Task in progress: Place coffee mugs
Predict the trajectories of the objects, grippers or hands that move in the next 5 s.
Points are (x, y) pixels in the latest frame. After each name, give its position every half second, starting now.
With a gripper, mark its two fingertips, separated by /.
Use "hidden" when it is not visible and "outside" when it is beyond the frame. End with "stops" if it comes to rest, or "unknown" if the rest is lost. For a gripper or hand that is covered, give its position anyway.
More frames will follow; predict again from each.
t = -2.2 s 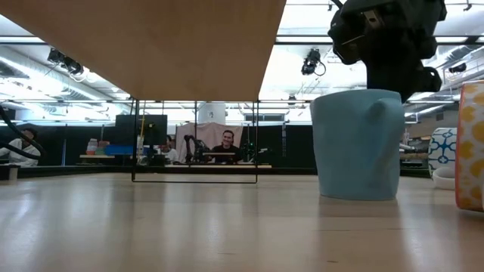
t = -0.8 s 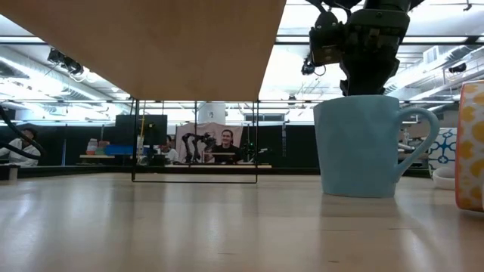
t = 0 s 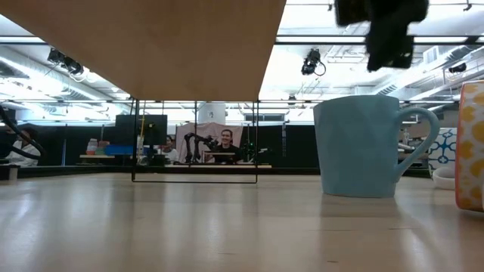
light blue mug: (366, 146) (366, 146) (370, 145) (375, 143) (380, 142) (392, 115) (389, 39) hidden hidden hidden hidden
robot's left gripper: outside outside outside outside outside outside (22, 11)/(6, 4) (81, 33)/(77, 33) (94, 29)/(91, 29) (103, 29)/(101, 29) (103, 28)/(101, 29)
robot's right gripper: (371, 55)/(372, 70) (394, 60)/(399, 75) (381, 92)/(389, 100) (381, 119)/(390, 124) (389, 129)/(394, 132) (395, 113)/(396, 114) (394, 53)/(396, 55) outside/(381, 2) outside outside outside

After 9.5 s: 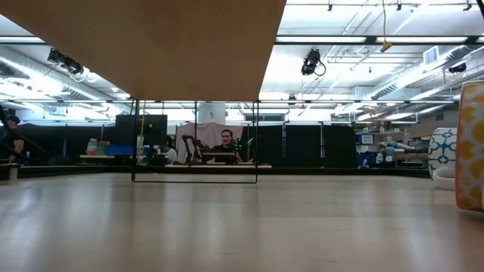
robot's left gripper: (100, 31)/(97, 31) (100, 31)/(98, 31) (100, 31)/(97, 31) (100, 30)/(97, 30) (78, 27)/(71, 27) (16, 19)/outside (0, 11)/outside outside outside stops
robot's right gripper: outside outside outside outside outside outside outside/(364, 4) (382, 39)/(375, 51) (409, 89)/(400, 99) (445, 119)/(434, 128) (454, 122)/(442, 133)

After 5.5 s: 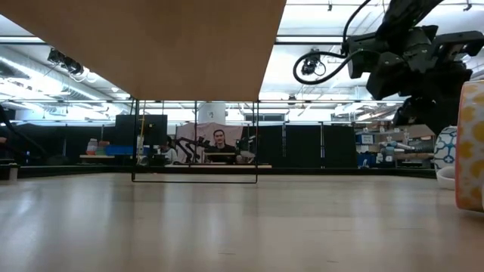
white mug with blue pattern: (458, 156) hidden hidden hidden hidden hidden hidden (418, 78) (413, 38) (403, 28) (384, 63)
robot's right gripper: (455, 123)/(445, 134) (471, 123)/(458, 135) outside/(471, 140) outside outside (479, 115)/(477, 116) (431, 88)/(430, 89) (420, 45)/(419, 46) outside outside outside

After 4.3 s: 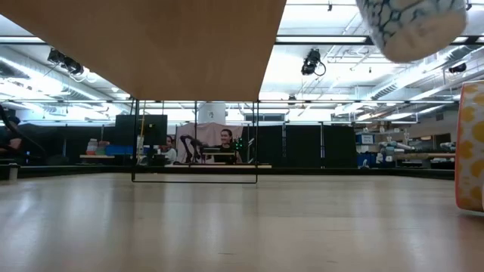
white mug with blue pattern: (410, 14) (392, 49) (373, 84) (375, 123) (378, 135) (381, 140) (384, 142) (384, 142) (384, 142) (384, 142) (389, 142)
robot's right gripper: outside outside (390, 48)/(388, 49) (385, 97)/(383, 98) (391, 108)/(388, 109) (393, 100)/(384, 104) (400, 94)/(382, 103) (398, 25)/(380, 43) (376, 60)/(373, 66) (390, 94)/(387, 99) (391, 113)/(388, 118)

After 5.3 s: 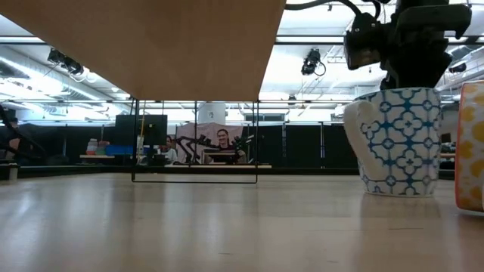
white mug with blue pattern: (396, 142) (418, 130) (422, 58) (411, 7) (387, 1) hidden hidden hidden hidden hidden hidden
yellow patterned mug with orange rim: (473, 147) (474, 147) (471, 152) (468, 155) stops
robot's right gripper: (405, 125)/(402, 130) (404, 125)/(403, 125) (408, 60)/(407, 62) outside outside outside outside outside outside outside outside

